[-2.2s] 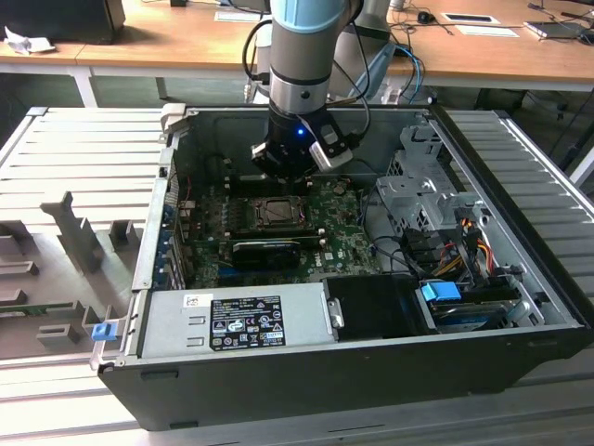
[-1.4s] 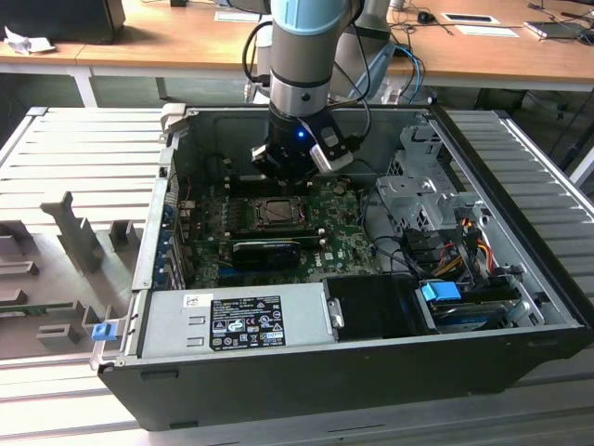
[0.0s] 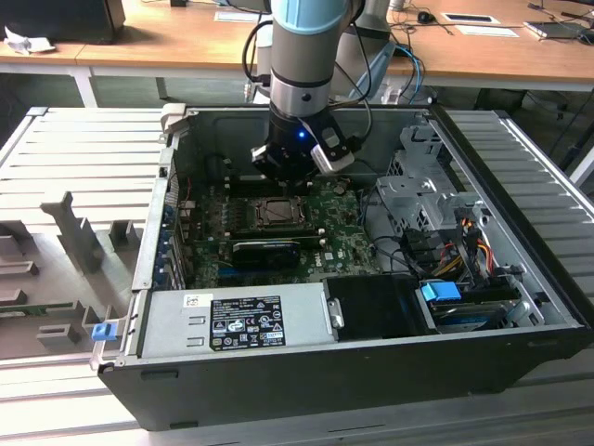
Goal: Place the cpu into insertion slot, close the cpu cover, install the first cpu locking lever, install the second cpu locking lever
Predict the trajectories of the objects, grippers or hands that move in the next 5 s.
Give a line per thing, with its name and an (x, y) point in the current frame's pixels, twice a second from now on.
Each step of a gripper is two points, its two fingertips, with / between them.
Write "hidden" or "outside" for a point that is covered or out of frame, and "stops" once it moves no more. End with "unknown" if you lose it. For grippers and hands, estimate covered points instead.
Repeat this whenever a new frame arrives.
gripper: (290, 199)/(290, 199) (290, 201)/(290, 201) (291, 197)/(290, 197) (291, 197)/(291, 197) (292, 202)/(292, 202) (293, 208)/(293, 208) (293, 215)/(292, 215) (288, 219)/(288, 219) (272, 223)/(271, 223) (269, 227)/(269, 227) (265, 231)/(264, 231)

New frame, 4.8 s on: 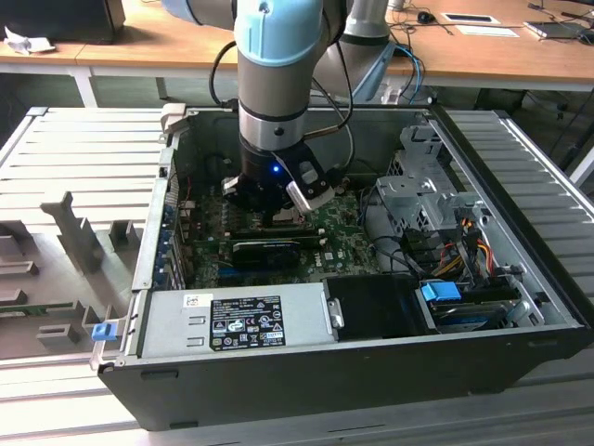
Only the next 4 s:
gripper: (268, 230)/(267, 230) (264, 229)/(263, 229) (261, 230)/(261, 230) (258, 229)/(258, 229) (256, 229)/(256, 230) (256, 232)/(256, 232) (256, 231)/(255, 231) (256, 226)/(255, 226) (255, 219)/(255, 219)

